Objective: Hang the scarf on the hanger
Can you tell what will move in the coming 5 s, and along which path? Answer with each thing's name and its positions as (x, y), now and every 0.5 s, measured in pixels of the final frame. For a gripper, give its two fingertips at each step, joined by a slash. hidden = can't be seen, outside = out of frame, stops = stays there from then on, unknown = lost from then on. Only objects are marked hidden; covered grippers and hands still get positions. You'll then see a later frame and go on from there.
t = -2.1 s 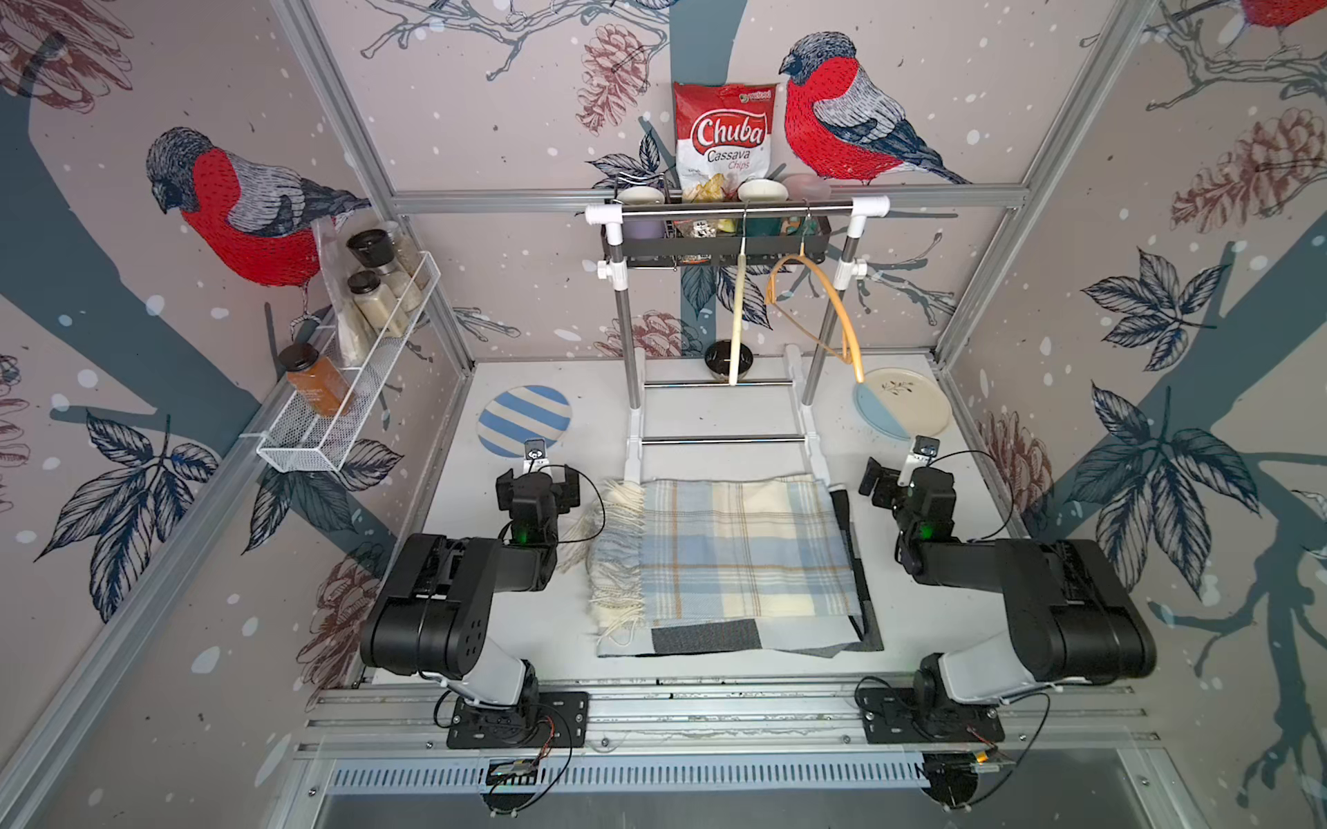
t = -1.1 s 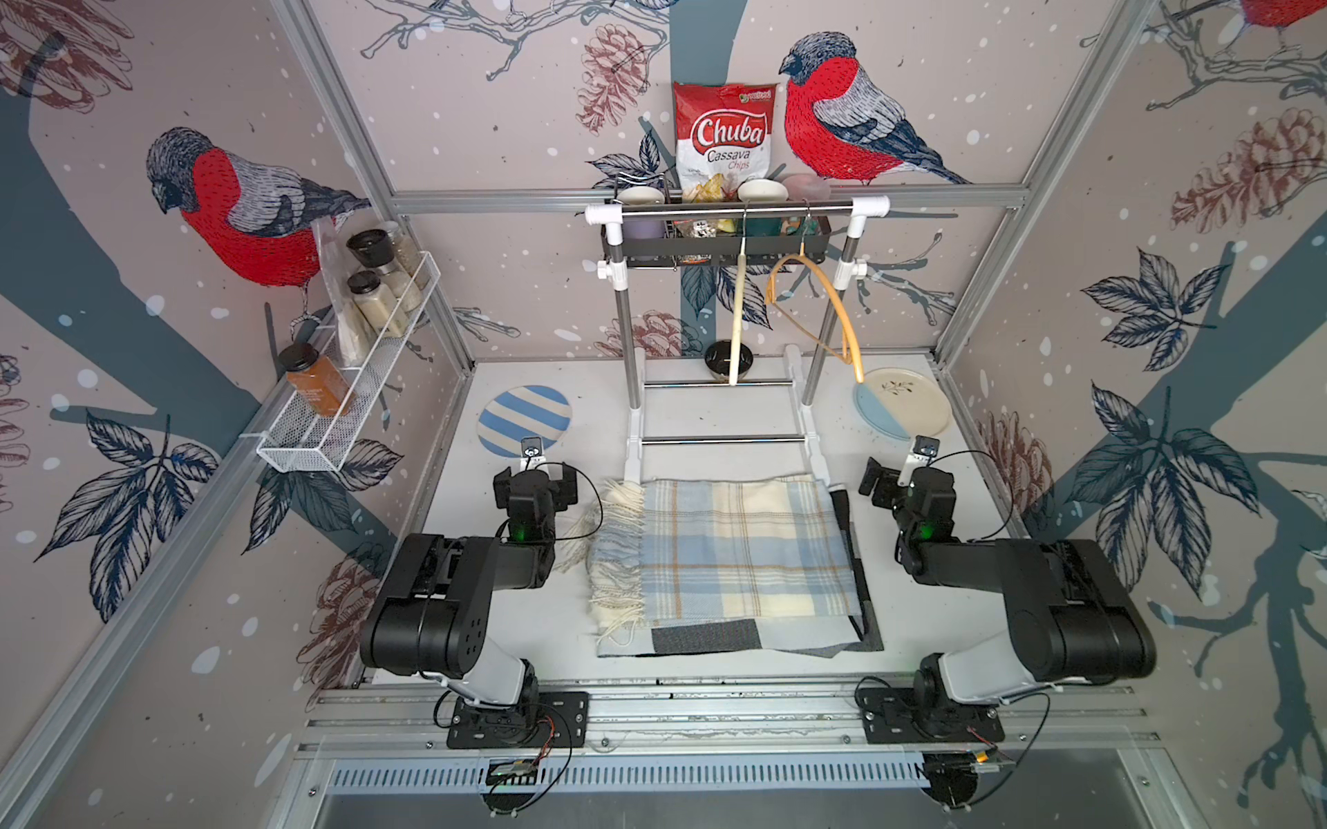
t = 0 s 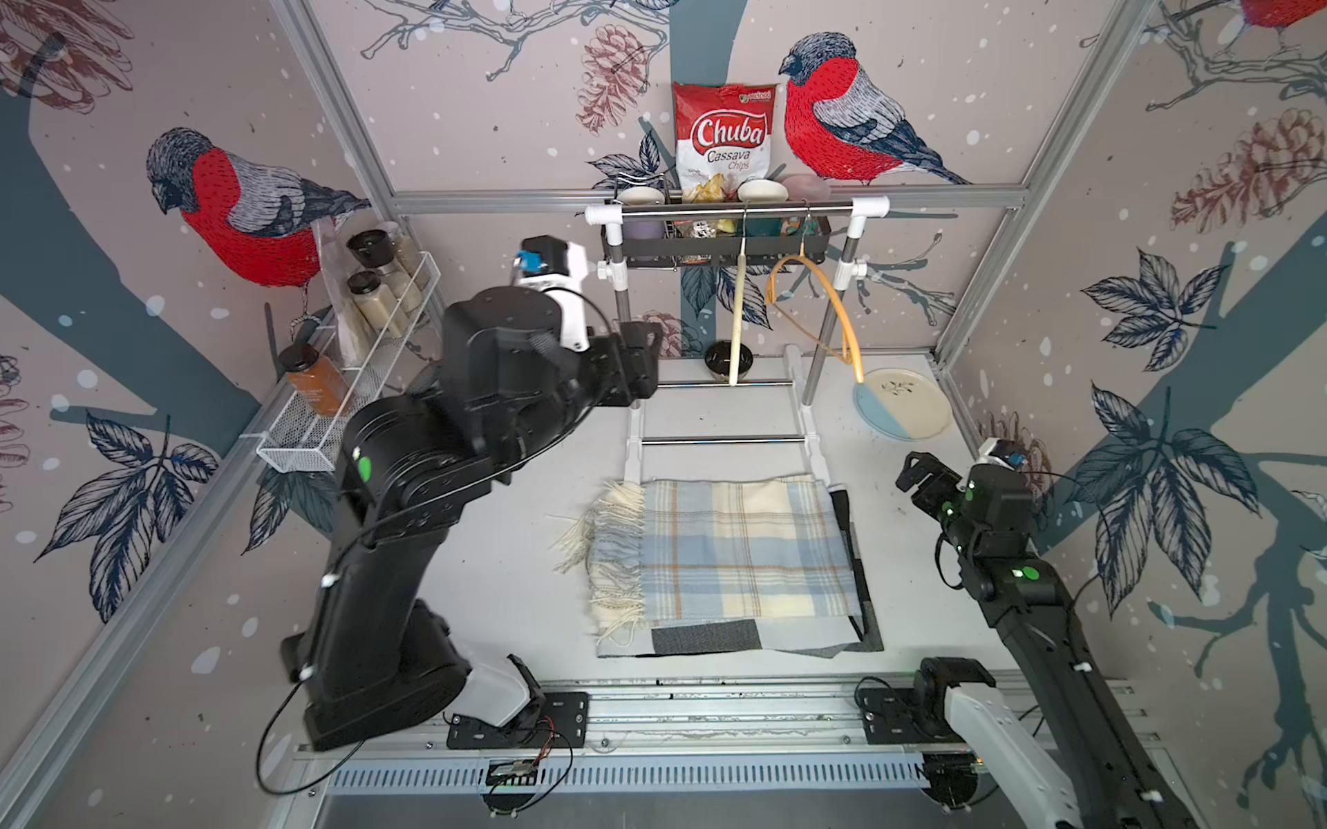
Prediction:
orange hanger: (815, 315) (815, 315) (815, 315) (801, 313) (788, 308) (782, 317) (760, 392) (712, 498) (725, 522) (735, 526) (745, 528)
robot's left gripper: (596, 332)/(659, 329) (789, 362)/(850, 382) (817, 334)/(880, 350) (782, 332)/(800, 336) (772, 327)/(779, 328) (772, 310)/(780, 312) (742, 407)/(750, 410) (689, 542)/(695, 545) (717, 579)/(723, 581) (727, 579)/(733, 581) (734, 585)/(740, 588)
robot's right gripper: (911, 456)/(957, 489) (889, 471)/(939, 500) (884, 478)/(933, 506) (881, 484)/(930, 512) (880, 486)/(927, 512) (878, 485)/(924, 510) (880, 479)/(926, 504) (840, 507)/(881, 524) (753, 492)/(792, 501) (732, 498)/(763, 506) (737, 495)/(760, 506)

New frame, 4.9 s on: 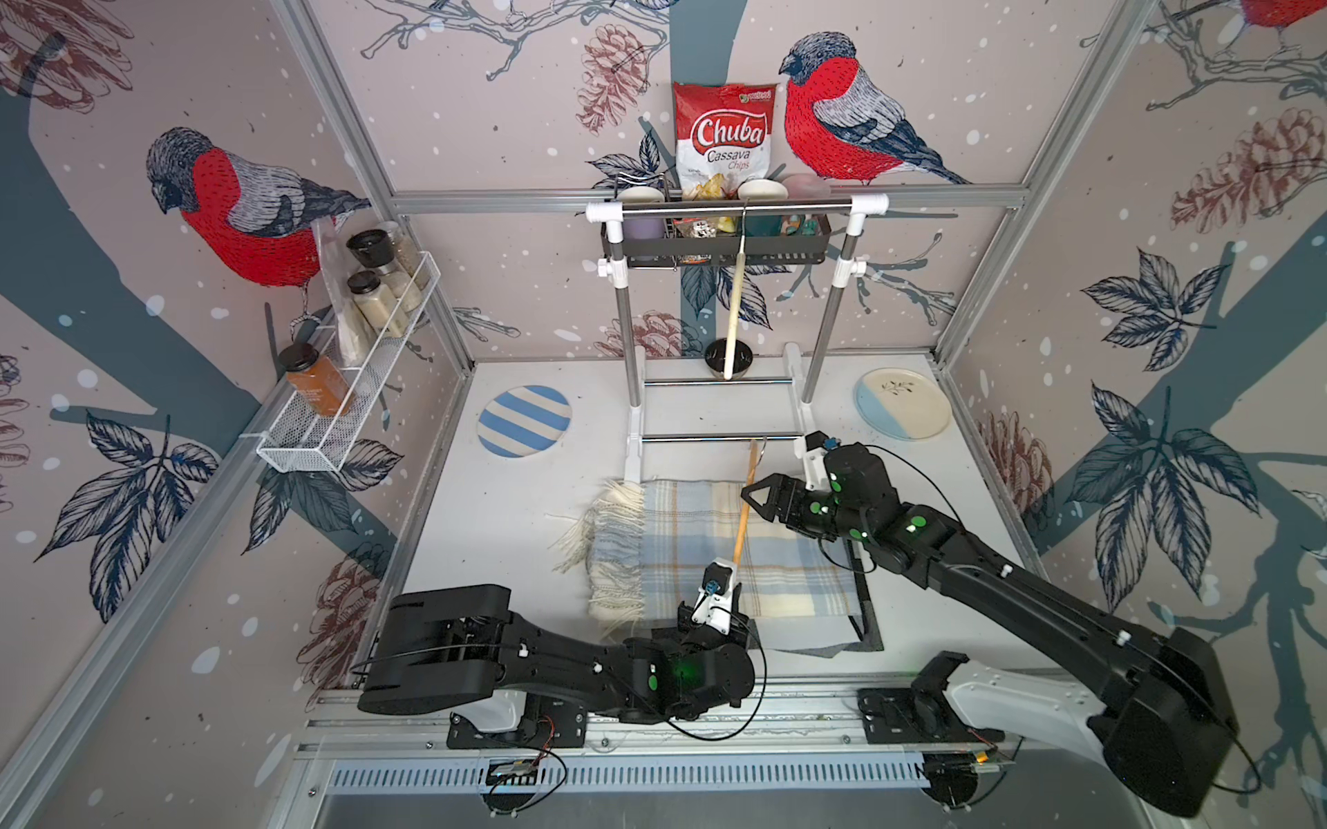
orange hanger: (742, 526) (757, 535) (771, 544) (780, 549) (780, 549) (773, 547) (762, 550) (751, 554) (742, 556) stops
blue and cream plaid scarf: (715, 553) (715, 553) (715, 553) (715, 553) (715, 553) (715, 553) (715, 553) (715, 553) (711, 554) (699, 554) (687, 555)
robot's left gripper: (733, 585)/(739, 587) (732, 583)/(769, 599) (671, 513)/(722, 516) (729, 495)/(762, 498) (742, 493)/(748, 493) (747, 487)/(750, 487) (715, 505)/(716, 505) (711, 506)/(713, 506) (713, 505)/(715, 505) (713, 505)/(714, 505) (698, 511)/(700, 511)
robot's right gripper: (743, 493)/(770, 505) (742, 509)/(744, 510) (755, 530)/(756, 531) (755, 533)/(756, 534) (755, 533)/(756, 534) (756, 531)/(761, 533) (841, 518)/(874, 542) (819, 547)/(846, 558) (825, 553)/(840, 558) (753, 544)/(755, 544) (703, 563)/(704, 563)

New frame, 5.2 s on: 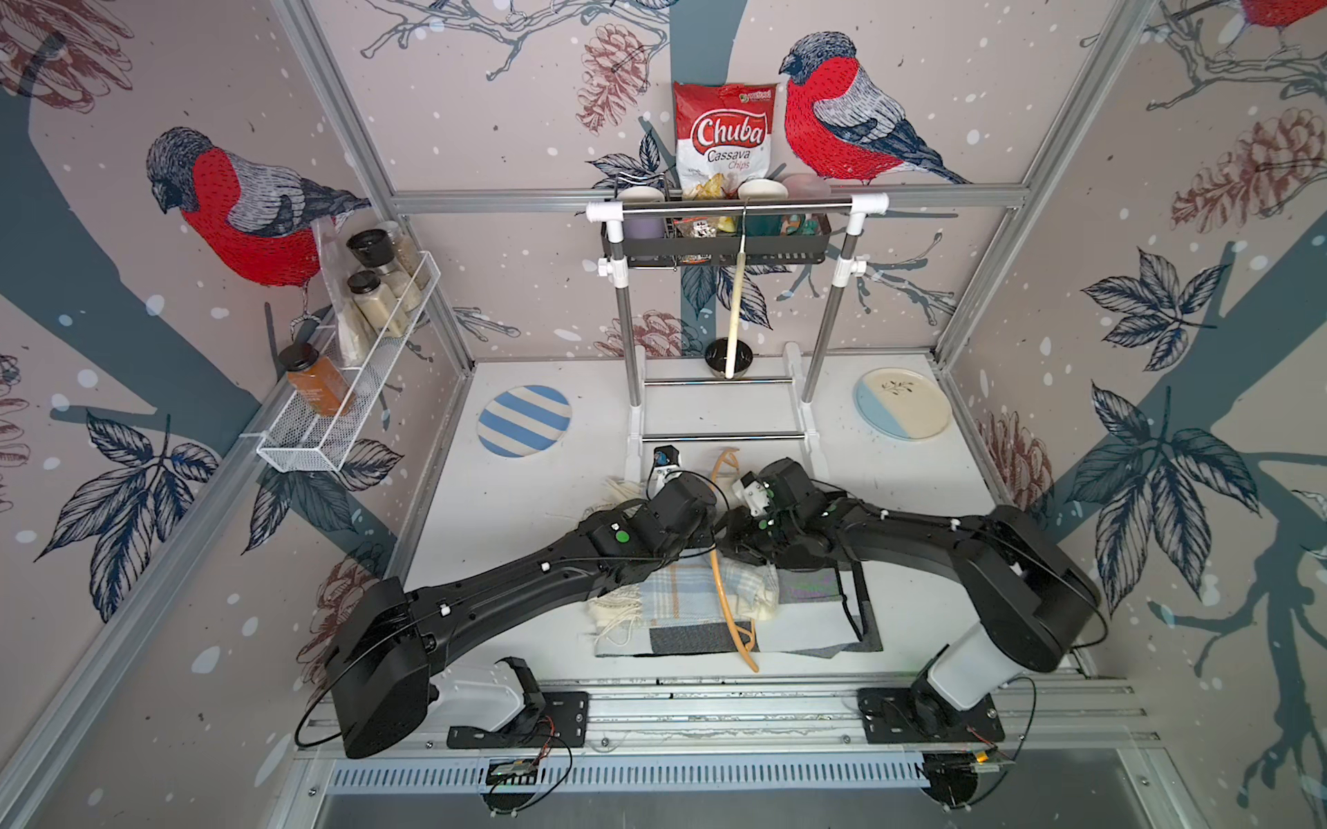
orange hanger: (730, 558) (729, 558) (727, 561) (742, 566) (760, 568) (765, 568) (769, 568) (769, 568) (767, 568) (739, 562) (731, 549)
blue and cream plaid scarf: (682, 555) (676, 555) (670, 555) (670, 555) (670, 555) (671, 555) (672, 555) (672, 555) (671, 555) (660, 548) (656, 542)
robot's left gripper: (696, 511)/(698, 511) (694, 511)/(696, 511) (692, 514)/(694, 513) (723, 514)/(736, 514) (774, 513)/(810, 519) (751, 509)/(791, 520) (683, 522)/(725, 528) (679, 545)/(710, 547) (693, 546)/(701, 546) (671, 519)/(672, 519) (605, 534)/(607, 534)
robot's right gripper: (704, 542)/(720, 551) (739, 557)/(752, 563) (720, 553)/(730, 559) (766, 488)/(785, 517) (776, 469)/(789, 505) (788, 503)/(809, 526) (802, 532)/(804, 533) (800, 533)/(802, 534) (798, 533)/(800, 534) (781, 525)/(782, 526) (762, 523)/(763, 524)

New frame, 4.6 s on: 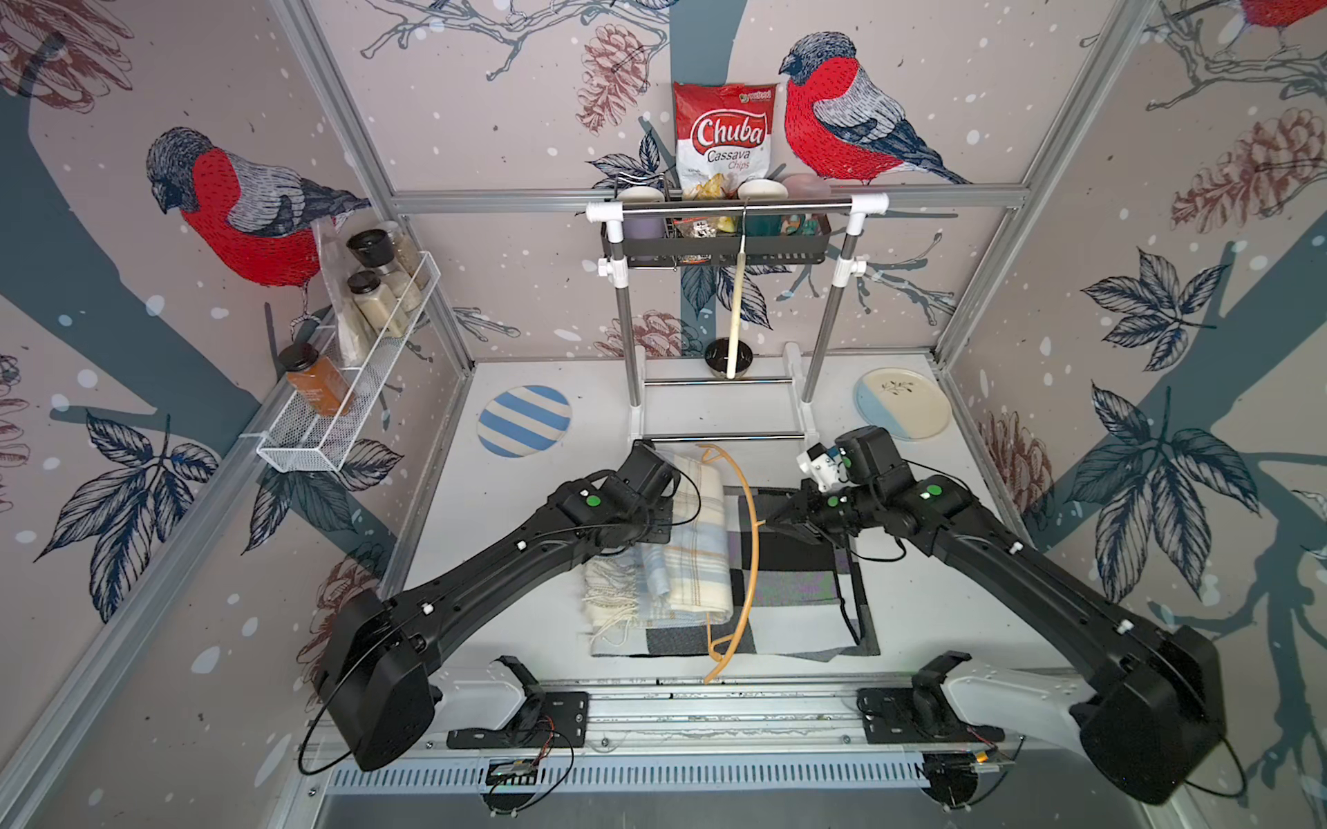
orange hanger: (730, 560) (731, 546) (737, 526) (761, 506) (780, 504) stops
blue and cream plaid scarf: (657, 545) (656, 542) (659, 532) (692, 511) (720, 511) stops
robot's left gripper: (653, 517)/(654, 518) (602, 539)/(603, 539) (604, 528)/(605, 528) (645, 512)/(647, 512) (695, 516)/(706, 512) (673, 524)/(701, 515) (687, 514)/(704, 502) (690, 521)/(703, 508) (709, 502)/(710, 494) (707, 488)/(707, 487) (697, 495)/(698, 494)
robot's right gripper: (768, 523)/(769, 524) (766, 522)/(767, 523) (772, 479)/(774, 480) (806, 453)/(807, 454) (831, 458)/(832, 459) (846, 452)/(848, 453) (850, 438)/(852, 439) (847, 441)/(848, 442) stops

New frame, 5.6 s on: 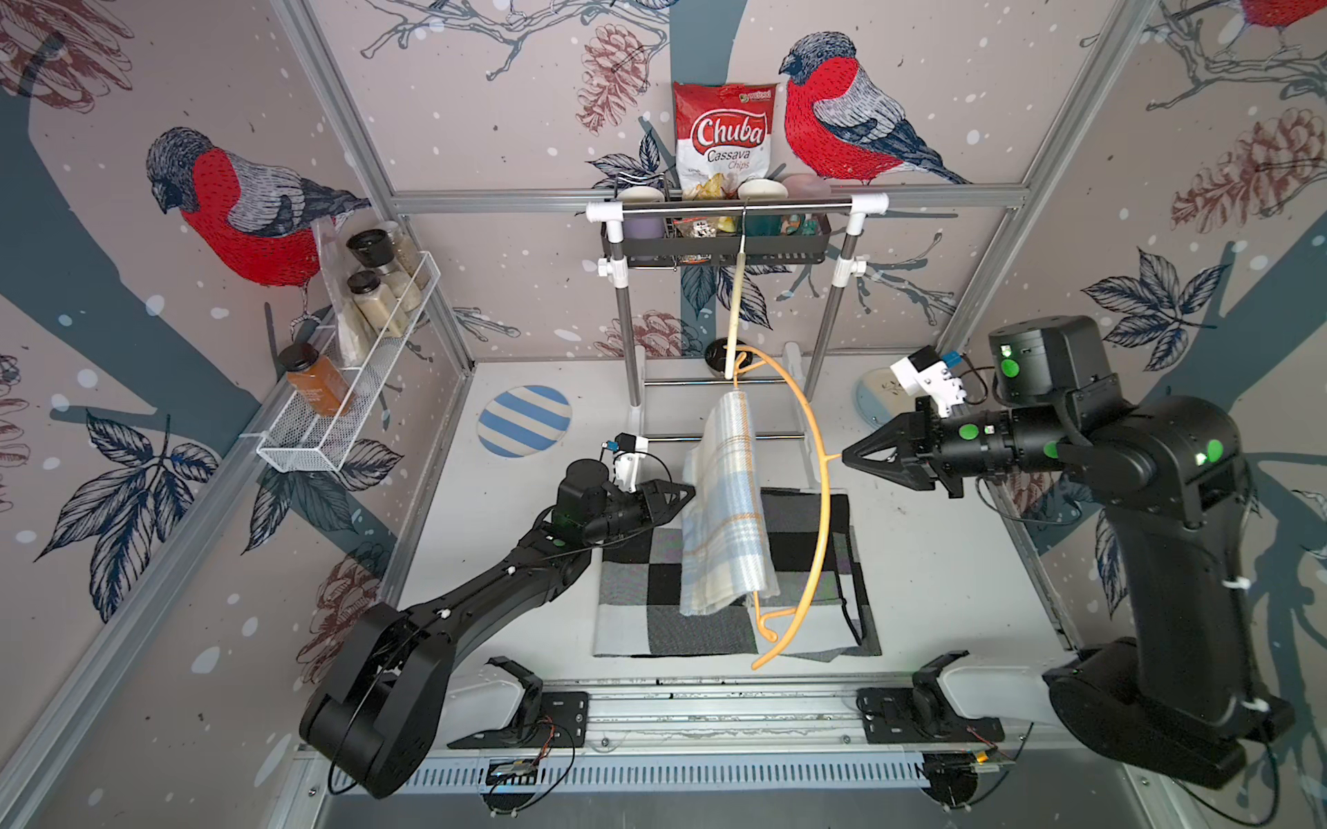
orange hanger: (784, 499) (807, 493) (812, 495) (813, 469) (808, 457) (807, 456) (813, 456) (838, 452) (830, 422) (823, 391) (814, 358)
blue and cream plaid scarf: (728, 508) (769, 495) (755, 502) (776, 485) (775, 474) (775, 473) (778, 480) (788, 507) (791, 501) (794, 494) (790, 457)
cream hanger: (736, 305) (759, 307) (771, 312) (758, 313) (750, 313) (775, 313) (749, 313) stops
robot's left gripper: (685, 493)/(694, 490) (606, 468)/(640, 470) (649, 498)/(683, 510) (662, 494)/(695, 505) (717, 479)/(751, 502) (775, 510)/(813, 550) (805, 523)/(808, 525) (846, 498)/(851, 501) (866, 435)/(872, 436) (823, 428)/(828, 428) (815, 326)/(820, 324)
robot's right gripper: (844, 457)/(845, 458) (857, 465)/(858, 466) (856, 490)/(858, 491) (864, 442)/(866, 444) (856, 417)/(858, 419) (856, 414)/(858, 416) (857, 413)/(859, 414) (862, 355)/(892, 397) (926, 336)/(963, 369) (940, 341)/(981, 374) (931, 356)/(972, 387)

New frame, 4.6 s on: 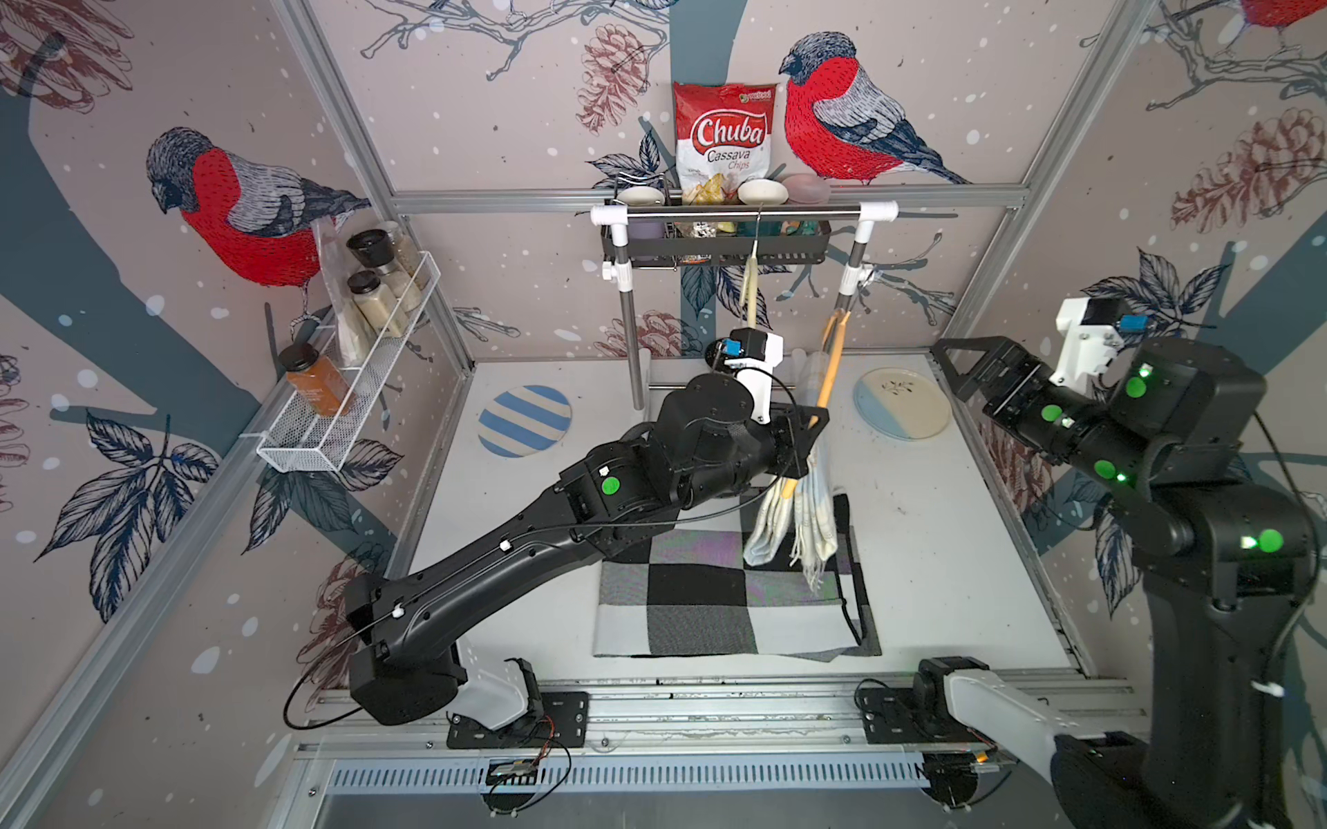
orange hanger: (821, 385) (812, 352) (802, 318) stops
blue and cream plaid scarf: (794, 493) (788, 448) (783, 403) (797, 402) (809, 396) (786, 400) (799, 395) stops
cream hanger: (751, 313) (751, 313) (751, 313) (751, 313) (746, 310) (739, 309) (734, 305) (709, 304) (677, 376) (645, 448) (642, 464)
robot's left gripper: (819, 412)/(824, 412) (818, 317)/(823, 315) (805, 308)/(810, 305) (785, 336)/(843, 320) (702, 297)/(767, 299) (680, 315)/(729, 325) (705, 332)/(712, 333) (687, 314)/(694, 316) (604, 437)/(611, 439) (618, 502)/(624, 504) (615, 501)/(622, 503)
robot's right gripper: (937, 345)/(978, 379) (929, 358)/(970, 389) (917, 368)/(960, 394) (909, 381)/(953, 407) (909, 385)/(952, 411) (908, 389)/(952, 414) (904, 393)/(948, 418) (900, 392)/(944, 417) (890, 396)/(934, 416) (727, 425)/(778, 434) (664, 403)/(710, 416)

